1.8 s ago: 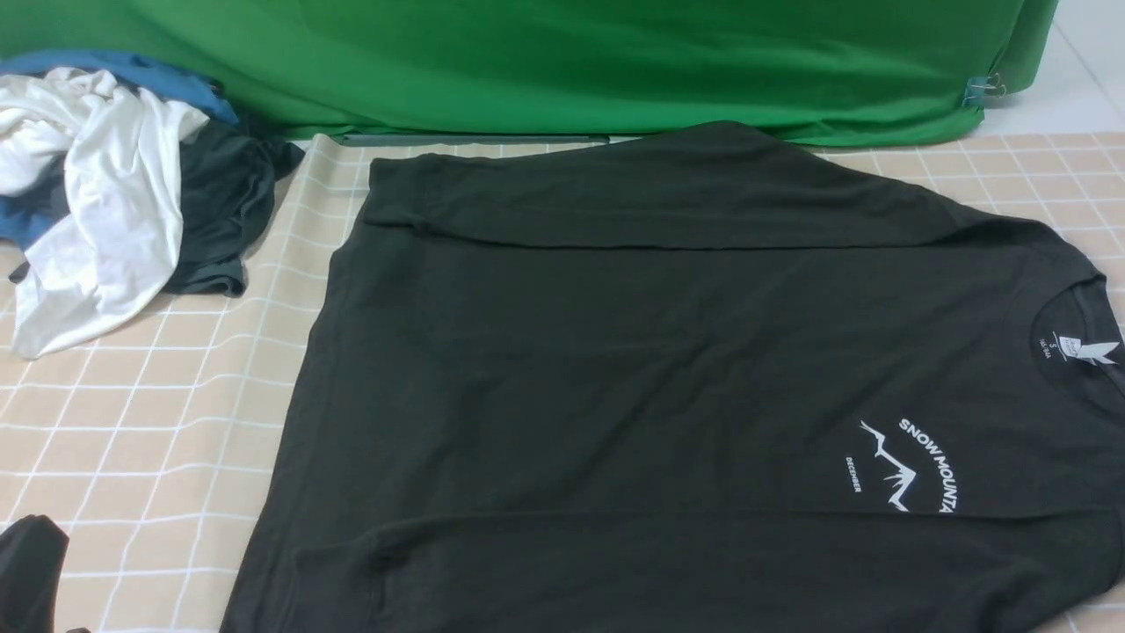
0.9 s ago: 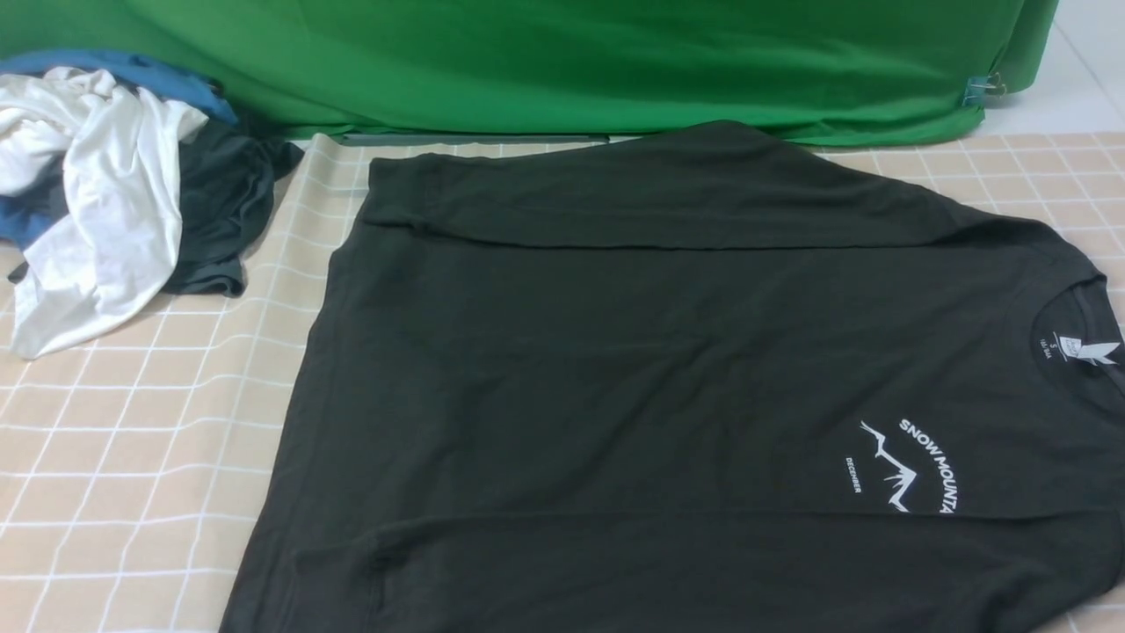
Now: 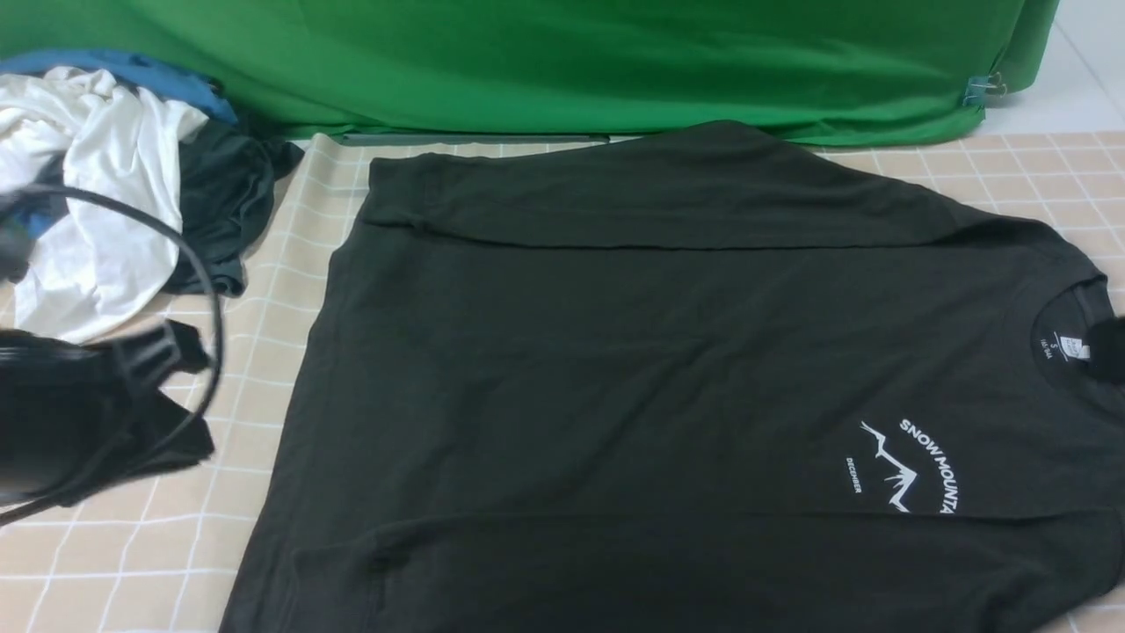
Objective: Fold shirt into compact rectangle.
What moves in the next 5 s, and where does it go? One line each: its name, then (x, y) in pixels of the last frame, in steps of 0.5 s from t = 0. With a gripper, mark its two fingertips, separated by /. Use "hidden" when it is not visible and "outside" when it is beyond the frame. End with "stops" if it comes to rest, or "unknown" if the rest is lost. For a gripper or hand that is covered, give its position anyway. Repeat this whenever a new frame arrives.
black long-sleeve shirt: (682, 404) (682, 404) (682, 404) (682, 404) (678, 399) (673, 393) (669, 387) (668, 385) (668, 385) (668, 385) (700, 401)
robot's left gripper: (189, 441)/(190, 440) (285, 551)/(288, 551) (286, 558)/(353, 550) (316, 574)/(339, 573) (320, 393)/(326, 392) (335, 261)/(340, 260) (347, 235)/(351, 235) (303, 206)/(347, 204) (322, 465)/(324, 465) (321, 536)/(322, 535) (315, 552)/(317, 552)
robot's right gripper: (1106, 348)/(1111, 347) (1048, 449)/(1053, 448) (1037, 426)/(1043, 425) (1036, 423)/(1044, 422) (1034, 412)/(1045, 410) (1033, 402)/(1047, 400) (1031, 402)/(1046, 399) (1022, 438)/(1073, 437) (937, 539)/(1025, 547) (909, 542)/(967, 552) (1034, 571)/(1042, 570)

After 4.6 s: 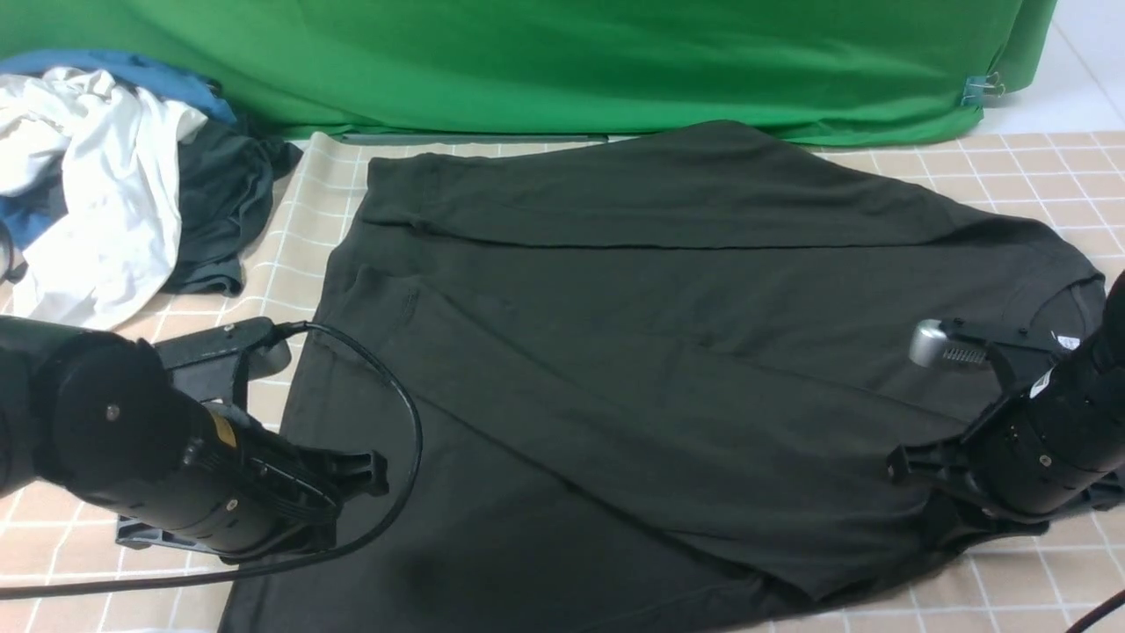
black long-sleeve shirt: (668, 385) (708, 404) (738, 431) (738, 431) (738, 431) (737, 430) (728, 422) stops
robot's left gripper: (322, 534)/(324, 534) (313, 557)/(315, 556) (333, 434)/(335, 433) (419, 230)/(434, 226) (422, 255)/(476, 247) (446, 255)/(471, 253) (448, 173)/(454, 172) (436, 195)/(462, 195) (421, 236)/(468, 233) (430, 243)/(457, 243) (442, 202)/(446, 202)
robot's right gripper: (920, 539)/(943, 542) (1075, 588)/(1083, 587) outside outside outside outside outside outside outside outside outside

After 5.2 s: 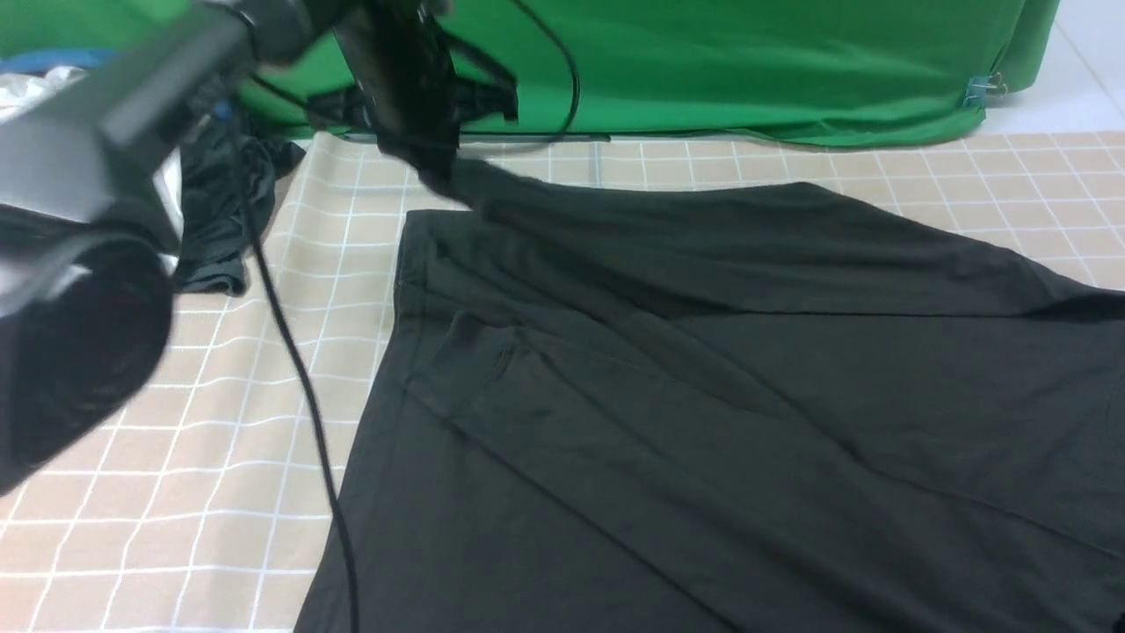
black long-sleeve shirt: (728, 429) (724, 441) (722, 443) (722, 443) (722, 443) (716, 444) (697, 448) (678, 454) (678, 454) (684, 438) (690, 397)
robot's left gripper: (439, 166)/(443, 165) (380, 304)/(384, 303) (355, 441)/(360, 440) (321, 454)/(370, 446) outside outside outside outside outside (229, 618)/(235, 617) (269, 342)/(274, 339)
robot's right gripper: outside (1106, 588)/outside (1099, 568)/outside (1117, 436)/outside (1092, 447)/(1098, 447) (1088, 446)/(1095, 445) outside outside outside outside (1115, 405)/(1123, 406)

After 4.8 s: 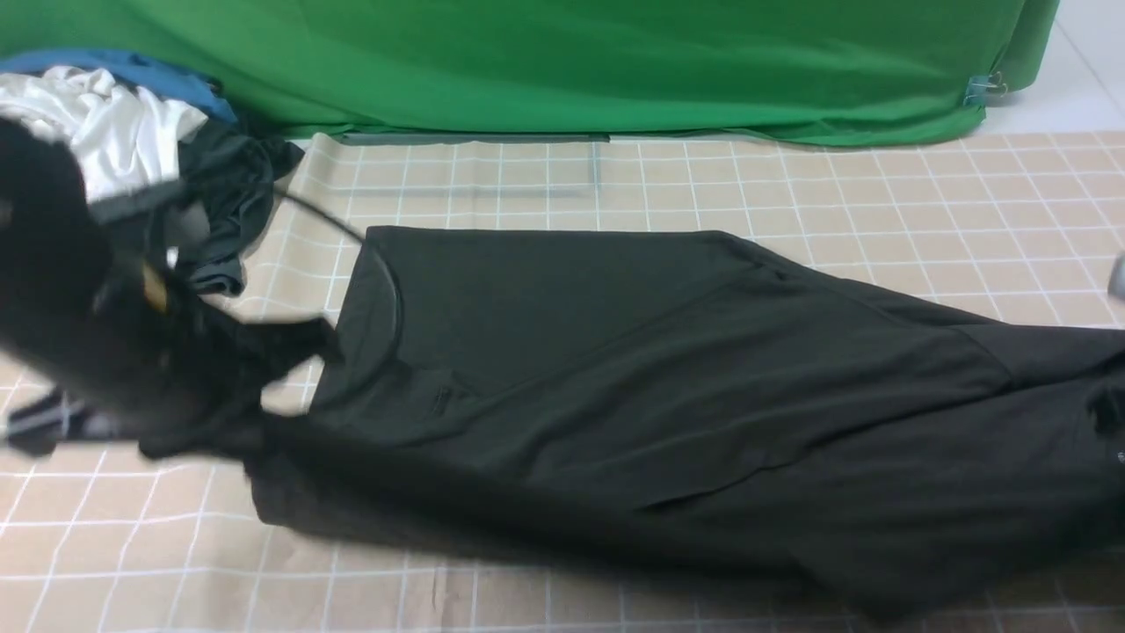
black long-sleeve shirt: (693, 415) (686, 371) (686, 366) (686, 366) (686, 366) (686, 365) (686, 363) (686, 360) (686, 342) (686, 331) (693, 336)
robot's left gripper: (250, 447)/(255, 445) (312, 294)/(317, 292) (329, 293)/(333, 291) (328, 298)/(332, 296) (328, 298)/(332, 296) (326, 260)/(330, 258) (326, 269)/(330, 267) (327, 264)/(331, 262) (320, 223)/(323, 221) (333, 224)/(337, 222) (322, 224)/(340, 214)
robot's right gripper: outside (1041, 302)/(1056, 304) (869, 284)/(915, 280) (768, 373)/(810, 355) (751, 322)/(762, 318) (759, 275)/(763, 273) (742, 331)/(788, 315) (752, 321)/(757, 319) (764, 232)/(768, 231) (750, 198)/(754, 197) (740, 217)/(744, 216)

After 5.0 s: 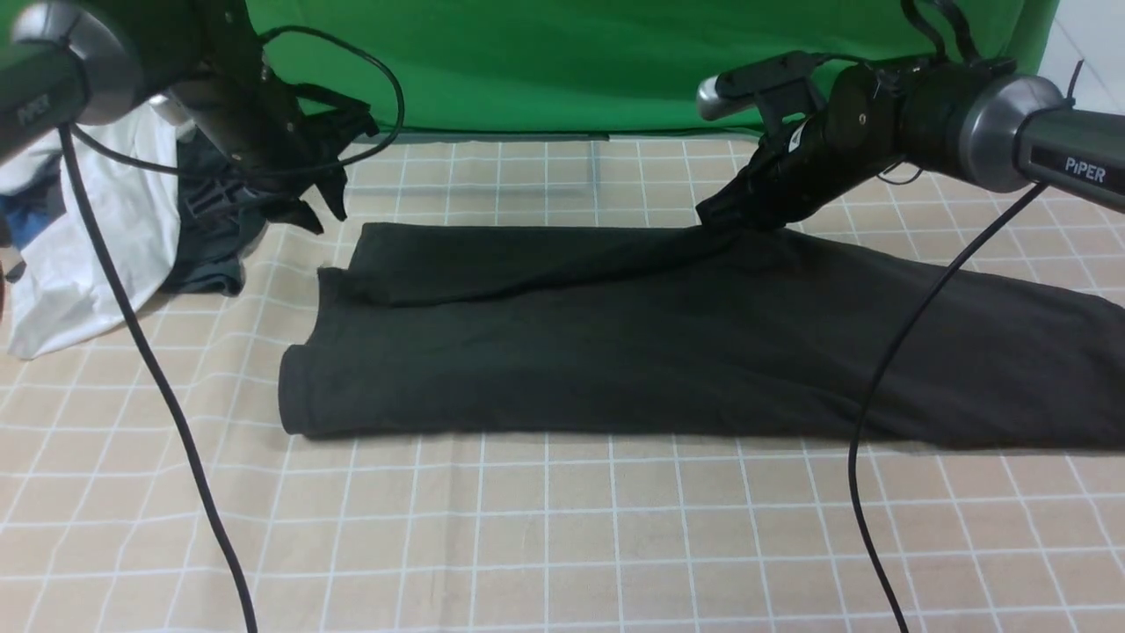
robot's left gripper: (322, 224)/(340, 214) (439, 282)/(444, 281) (472, 285)/(474, 285) (423, 200)/(424, 199) (409, 215)/(411, 215) (436, 352)/(438, 351) (428, 415)/(430, 414) (426, 410)/(428, 410) (427, 409)/(428, 408) (392, 308)/(394, 307) (343, 235)/(345, 235)
robot's right gripper: (740, 217)/(744, 216) (741, 218)/(745, 217) (740, 216)/(744, 215) (740, 216)/(744, 215) (733, 194)/(741, 192) (931, 142)/(943, 138) outside outside outside (1120, 303)/outside (1088, 356)/outside

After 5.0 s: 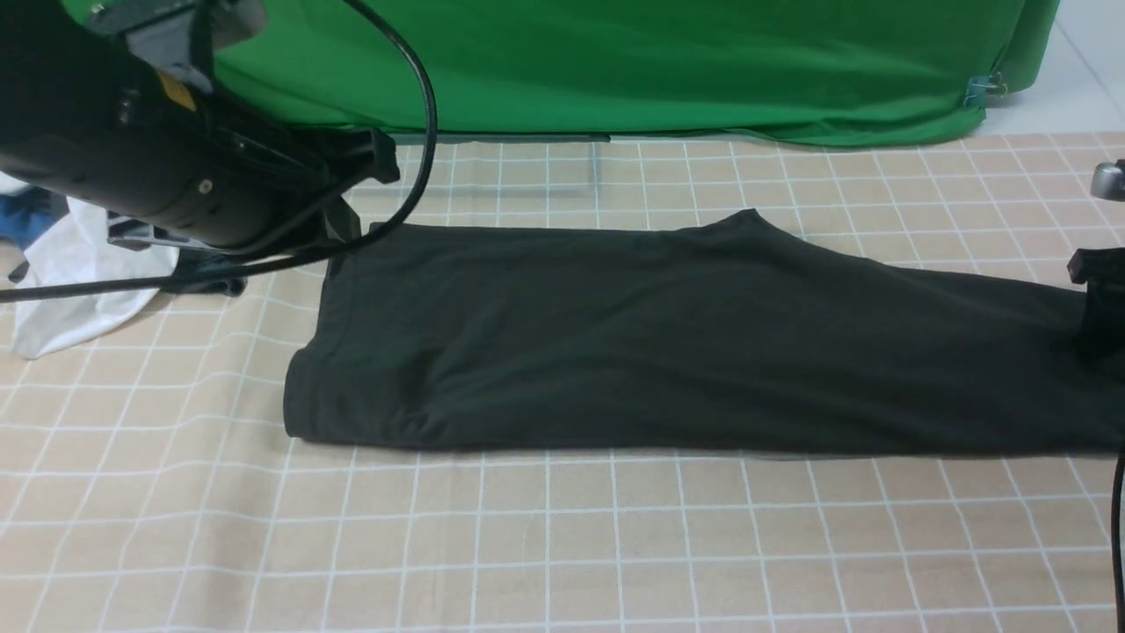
black long-sleeve shirt: (698, 343) (705, 333) (631, 324) (548, 320) (520, 336) stops
robot's left gripper: (343, 235)/(345, 235) (341, 245)/(343, 244) (352, 236)/(355, 236) (212, 198)/(215, 197) (175, 236)/(177, 236) (210, 251)/(213, 250) (399, 271)/(401, 270) (382, 344)/(383, 344) (317, 377)/(319, 376) (321, 255)/(323, 254) (296, 326)/(350, 316)
robot's right gripper: (1088, 356)/outside (1119, 307)/outside (816, 99)/(831, 102) (457, 155)/(473, 158) (356, 244)/(392, 252) (513, 191)/(531, 192) (673, 218)/(677, 217) (689, 335)/(694, 334) (726, 396)/(734, 393) (741, 345)/(751, 341) (735, 337)/(745, 333)

